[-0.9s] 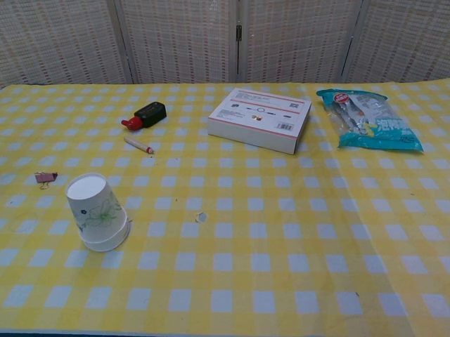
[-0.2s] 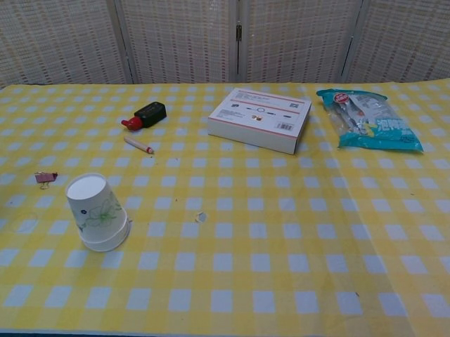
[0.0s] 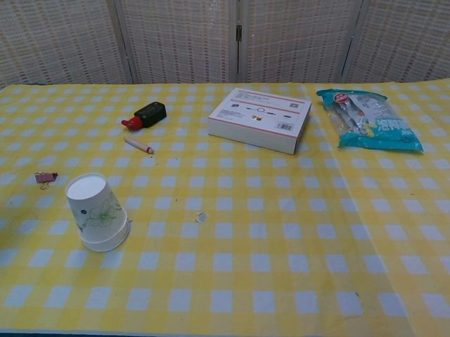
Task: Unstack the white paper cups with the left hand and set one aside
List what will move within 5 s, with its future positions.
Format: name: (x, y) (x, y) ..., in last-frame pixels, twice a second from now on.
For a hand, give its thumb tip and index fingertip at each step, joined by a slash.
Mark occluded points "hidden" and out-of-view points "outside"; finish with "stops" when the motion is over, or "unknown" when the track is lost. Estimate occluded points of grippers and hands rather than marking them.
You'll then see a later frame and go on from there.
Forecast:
white paper cup with green flower: (96, 209) (96, 209) (96, 209) (96, 209) (96, 207) (93, 198) (76, 170) (38, 147) (37, 205) (48, 211) (51, 215)
white paper cup with blue flower: (99, 217) (99, 217) (99, 217) (99, 217) (99, 216) (97, 208) (100, 213) stops
left robot hand: outside (32, 194)/(89, 138) (56, 207)/(112, 157) (67, 211)/(117, 171) (72, 205)/(114, 178) (70, 193)/(110, 170) (49, 166)/(91, 140) (5, 143)/(48, 114) (11, 204)/(53, 176) (25, 210)/(64, 183) (25, 214)/(71, 176)

